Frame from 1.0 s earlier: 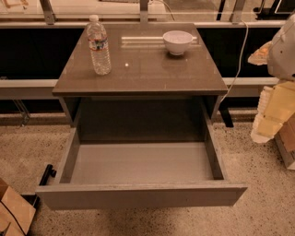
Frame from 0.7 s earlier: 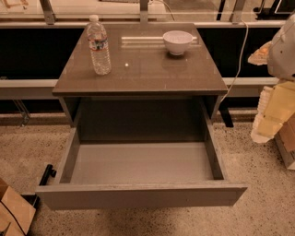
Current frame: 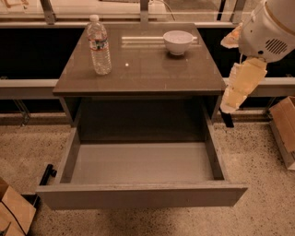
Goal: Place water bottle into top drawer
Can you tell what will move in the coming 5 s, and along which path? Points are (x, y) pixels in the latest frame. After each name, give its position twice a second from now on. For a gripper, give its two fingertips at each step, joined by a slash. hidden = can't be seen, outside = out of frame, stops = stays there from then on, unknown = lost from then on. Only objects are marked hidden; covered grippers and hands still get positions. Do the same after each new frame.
clear plastic water bottle: (99, 46) (99, 46) (99, 46) (99, 46) (99, 46) (99, 46) (99, 46) (99, 46) (99, 46) (97, 45) (105, 45)
robot gripper: (226, 110)/(223, 43) (215, 105)/(215, 40) (186, 94)/(194, 33) (165, 81)/(176, 25) (144, 68)/(158, 16) (133, 70)/(147, 20) (112, 70)/(128, 24) (100, 68)/(117, 28) (88, 65)/(104, 30) (87, 57)/(96, 38) (95, 55)/(101, 39)

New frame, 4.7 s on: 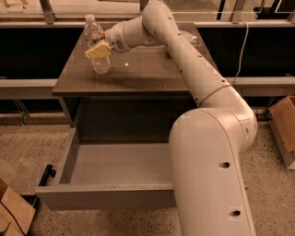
clear plastic water bottle: (97, 45) (109, 45) (121, 44) (134, 50) (148, 72) (147, 73) (144, 80) (149, 99) (155, 116) (160, 129) (160, 139)
robot gripper: (87, 54)/(93, 40) (99, 55)/(105, 39) (111, 56)/(117, 38) (124, 63)/(130, 42) (141, 88)/(145, 63) (141, 89)/(145, 64) (137, 94)/(141, 69) (142, 112)/(146, 88) (148, 129)/(151, 106) (152, 142)/(155, 120) (154, 151)/(157, 129)

